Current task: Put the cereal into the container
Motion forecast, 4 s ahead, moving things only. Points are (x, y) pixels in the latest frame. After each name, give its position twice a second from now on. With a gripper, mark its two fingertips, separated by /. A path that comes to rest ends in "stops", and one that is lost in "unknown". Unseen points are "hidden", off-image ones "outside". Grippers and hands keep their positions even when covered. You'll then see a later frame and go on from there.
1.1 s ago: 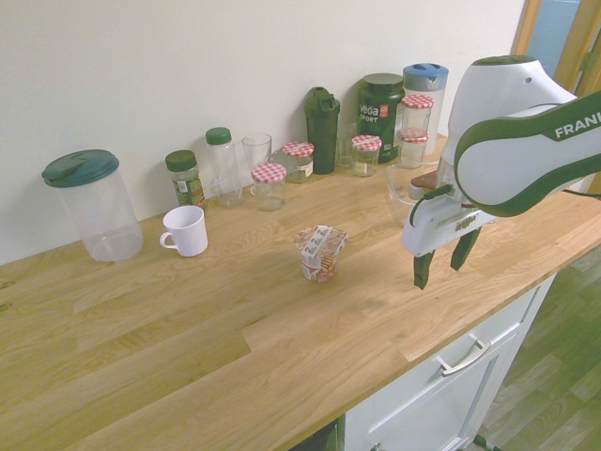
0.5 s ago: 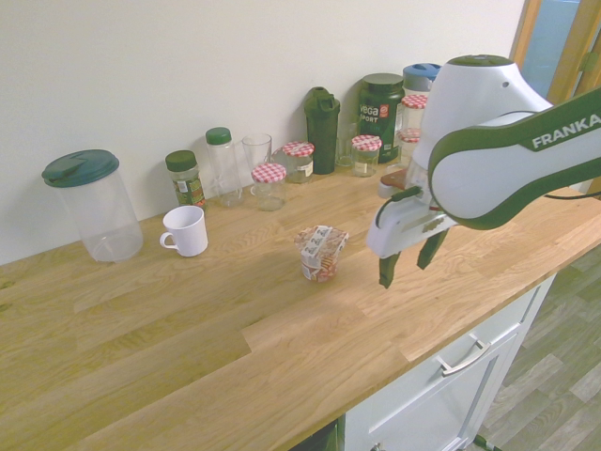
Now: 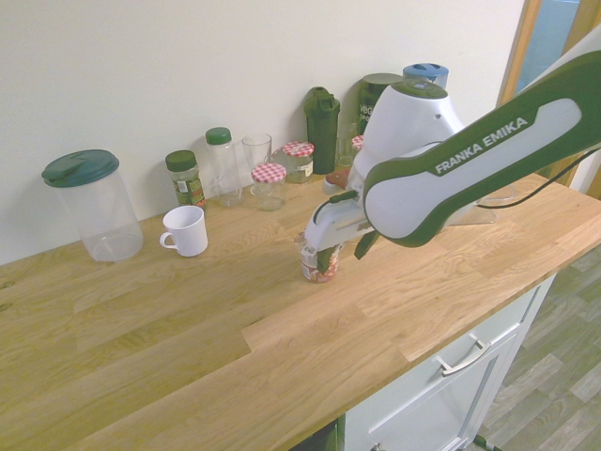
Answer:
small printed cereal cup: (321, 254) (318, 251) (317, 250) (317, 247) (349, 206) (428, 155) (448, 185) (448, 194) (448, 194)
Franka robot gripper: (322, 273)/(359, 258) (302, 272)/(337, 253) (296, 268)/(331, 250) (296, 263)/(331, 246) (327, 219)/(363, 205) (404, 163)/(442, 153) (425, 193)/(463, 183) (426, 201)/(465, 188) (425, 202)/(464, 189)

